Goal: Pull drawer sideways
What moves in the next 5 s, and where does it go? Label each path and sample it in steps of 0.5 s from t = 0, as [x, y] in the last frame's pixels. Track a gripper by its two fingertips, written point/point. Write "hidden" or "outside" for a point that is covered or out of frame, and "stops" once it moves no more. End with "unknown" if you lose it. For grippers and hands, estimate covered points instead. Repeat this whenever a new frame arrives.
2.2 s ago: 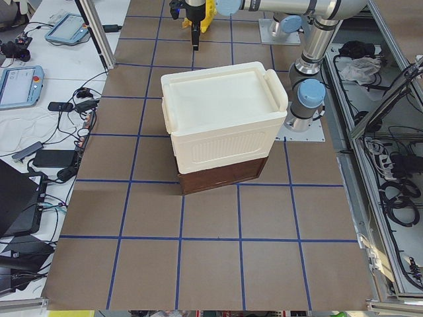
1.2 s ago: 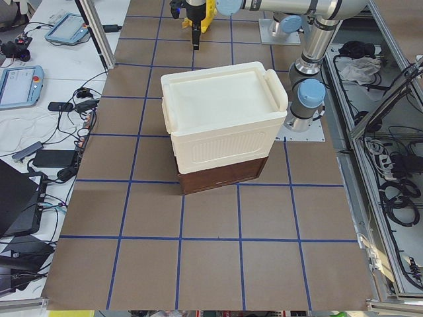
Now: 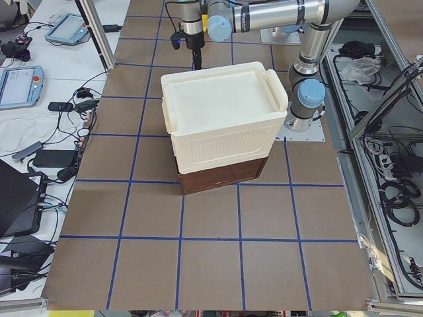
black robot gripper: [198, 72]/[198, 69] [197, 83]/[196, 79] [195, 94]/[194, 89] [194, 101]/[193, 97] [193, 106]/[192, 101] [193, 108]/[192, 103] [194, 109]/[192, 104] stops

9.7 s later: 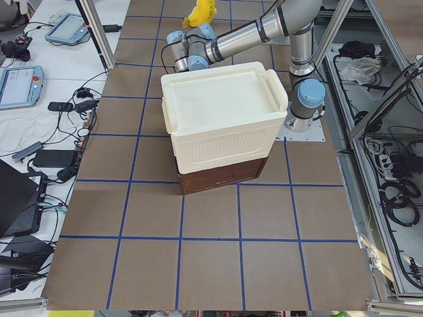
black robot gripper: [194, 105]/[192, 101] [194, 104]/[192, 100] [194, 103]/[192, 99] [193, 102]/[192, 98] [193, 100]/[191, 96] stops

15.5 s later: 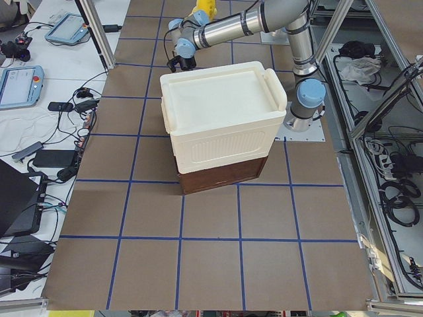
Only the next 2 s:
black robot gripper: [192, 87]/[191, 83] [191, 81]/[190, 77] [189, 75]/[189, 72] [188, 65]/[188, 62] [187, 42]/[187, 39]

